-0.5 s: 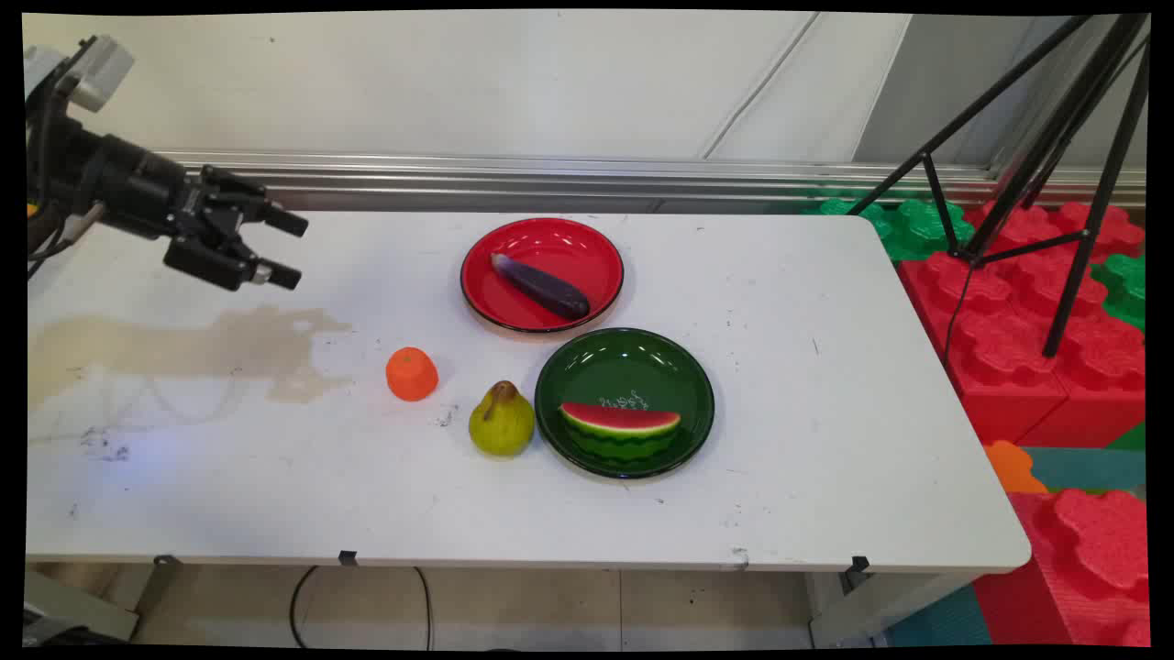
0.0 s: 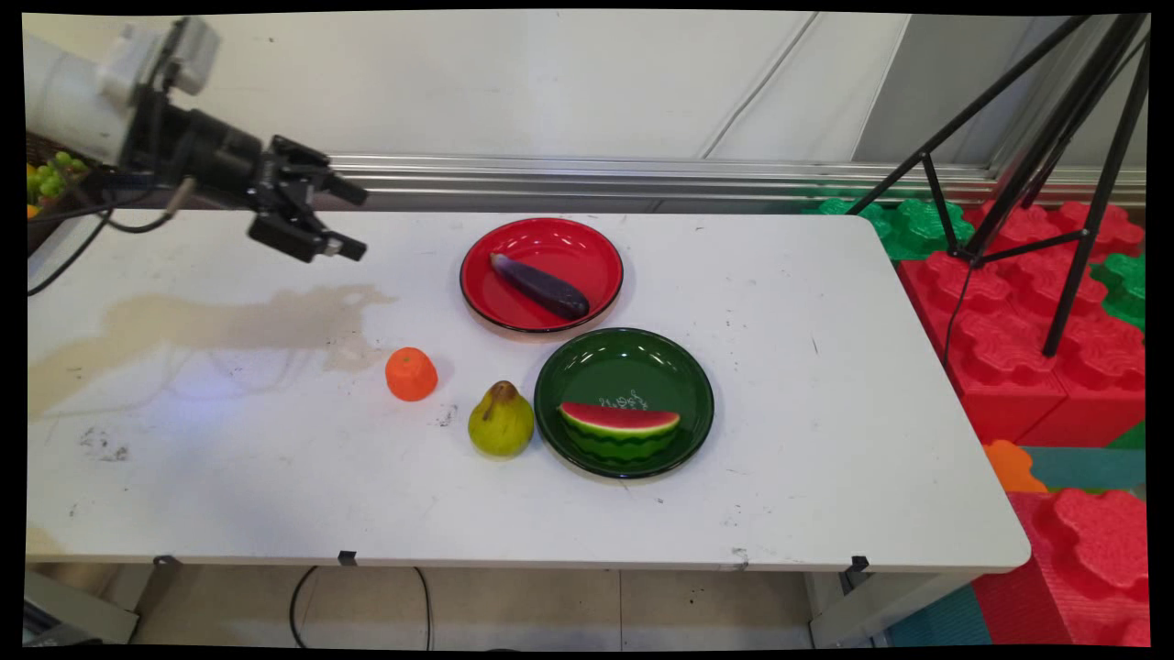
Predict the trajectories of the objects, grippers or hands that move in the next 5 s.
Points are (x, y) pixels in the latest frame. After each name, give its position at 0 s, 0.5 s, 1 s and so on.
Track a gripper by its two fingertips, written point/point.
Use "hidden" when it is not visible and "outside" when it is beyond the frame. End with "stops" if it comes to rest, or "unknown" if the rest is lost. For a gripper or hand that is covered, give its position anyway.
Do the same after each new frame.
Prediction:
purple eggplant: (543, 286) (543, 286) (543, 286) (543, 286) (543, 286) (543, 286) (543, 286) (541, 289) (539, 286) (528, 274) (497, 258)
black robot gripper: (363, 253)/(365, 198) (402, 265)/(409, 210) (441, 277)/(453, 222) (478, 288)/(495, 233) (493, 293)/(514, 240) (509, 298)/(533, 247) (517, 301)/(541, 251) (524, 292)/(538, 272) (524, 287)/(536, 268) (513, 276)/(524, 258) (483, 264)/(492, 243)

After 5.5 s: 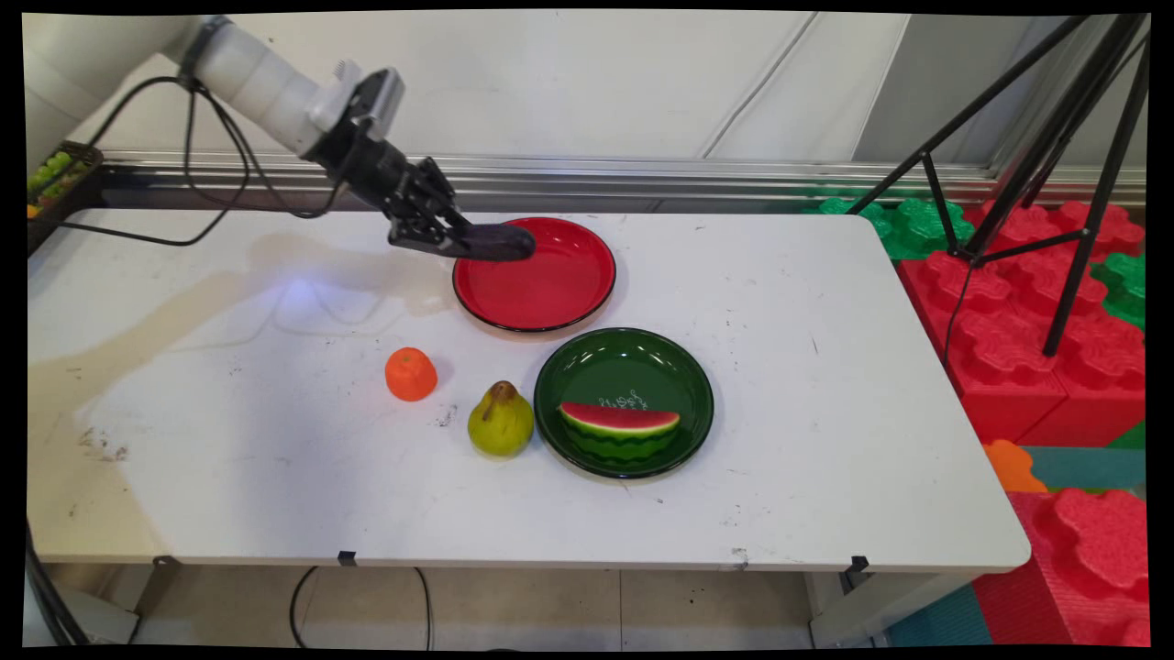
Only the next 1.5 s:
purple eggplant: (473, 240) (438, 229) (398, 235) (360, 266)
black robot gripper: (460, 249)/(468, 227) (425, 237)/(431, 216) (387, 244)/(393, 223) (349, 273)/(354, 253)

